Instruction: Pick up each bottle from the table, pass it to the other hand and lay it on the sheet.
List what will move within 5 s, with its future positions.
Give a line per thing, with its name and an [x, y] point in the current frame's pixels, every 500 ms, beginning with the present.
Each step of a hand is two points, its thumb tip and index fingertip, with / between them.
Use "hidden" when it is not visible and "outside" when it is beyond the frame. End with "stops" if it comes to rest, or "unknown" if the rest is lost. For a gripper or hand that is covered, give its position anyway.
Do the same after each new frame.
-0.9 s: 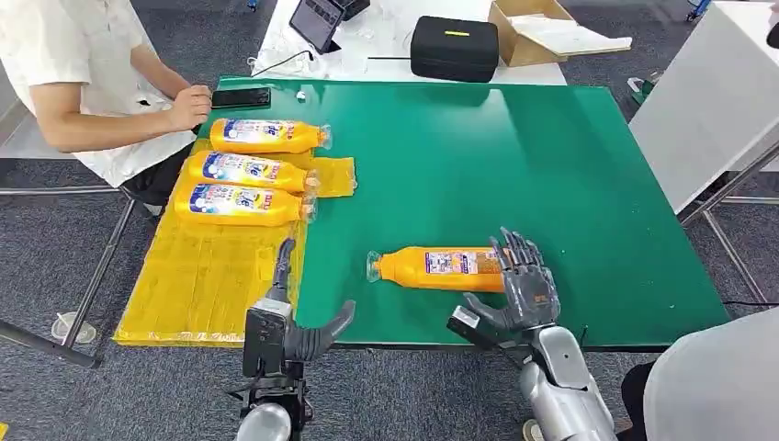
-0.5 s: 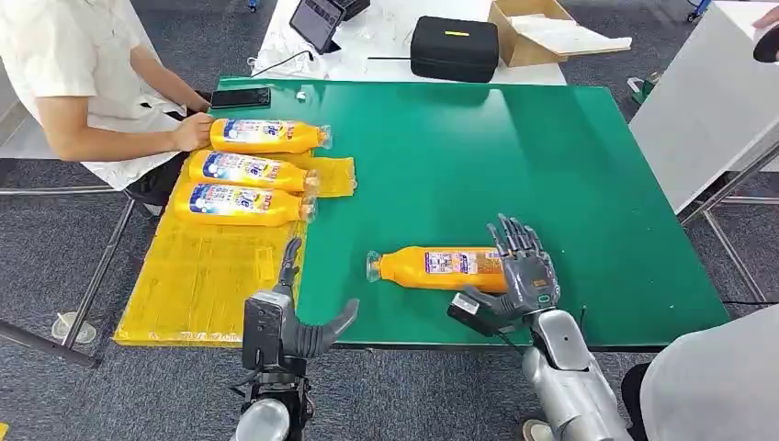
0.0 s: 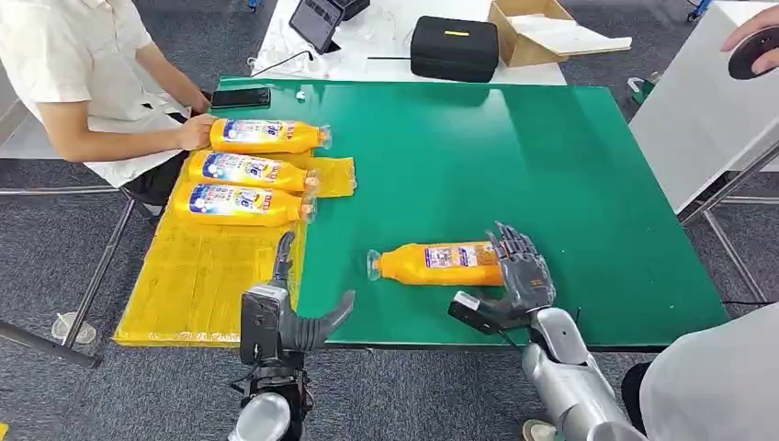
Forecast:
orange juice bottle: [447, 263] [446, 262] [446, 261] [445, 260] [443, 258] [440, 254] [431, 254] [422, 253] [385, 267] [348, 282] [324, 289]
left robot hand: [352, 292]/[290, 233] [357, 292]/[296, 231] [362, 292]/[302, 230] [367, 293]/[309, 229] [380, 297]/[328, 231] [383, 299]/[332, 234] [377, 302]/[327, 240] [370, 306]/[321, 246] [367, 305]/[320, 239] [363, 305]/[319, 231] [365, 307]/[326, 231]
right robot hand: [472, 292]/[489, 233] [472, 289]/[484, 230] [472, 286]/[479, 227] [471, 284]/[475, 225] [466, 277]/[469, 224] [466, 275]/[467, 232] [456, 287]/[462, 239] [447, 298]/[458, 246] [411, 314]/[420, 256] [376, 330]/[382, 267] [353, 341]/[357, 273]
standing person's hand: [753, 68]/[722, 49] [746, 78]/[714, 59] [739, 88]/[707, 70] [740, 93]/[707, 77] [743, 102]/[711, 90] [751, 105]/[716, 99] outside outside outside outside outside

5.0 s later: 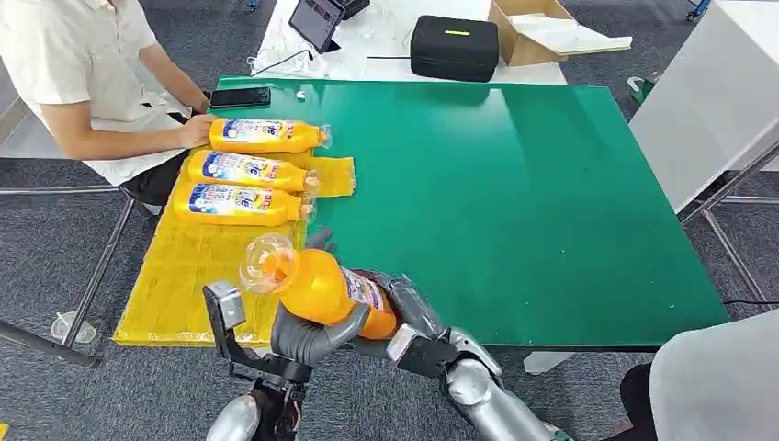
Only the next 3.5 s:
orange juice bottle: [324, 289] [321, 287] [239, 263] [251, 265] [263, 266] [272, 268] [280, 266] [284, 267]
left robot hand: [365, 307]/[326, 231] [364, 307]/[349, 253] [290, 267]/[243, 246] [274, 270]/[254, 243] [259, 272]/[264, 241] [262, 275]/[278, 241] [275, 275]/[296, 231] [281, 275]/[304, 234]
right robot hand: [353, 341]/[357, 273] [348, 342]/[355, 270] [374, 323]/[400, 247] [400, 297]/[446, 227] [426, 271]/[491, 207] [422, 268]/[487, 204] stops
seated person's right hand (as seen in image): [198, 111]/[209, 108] [198, 110]/[208, 107] [198, 110]/[208, 107] [197, 110]/[208, 109] [196, 111]/[207, 111] [197, 112]/[208, 111] [198, 26]/[211, 27] [283, 31]/[300, 18]
standing person's hand: outside outside outside outside [658, 205]/[643, 227] [660, 215]/[647, 237] [683, 222]/[672, 242] [717, 201]/[702, 222]

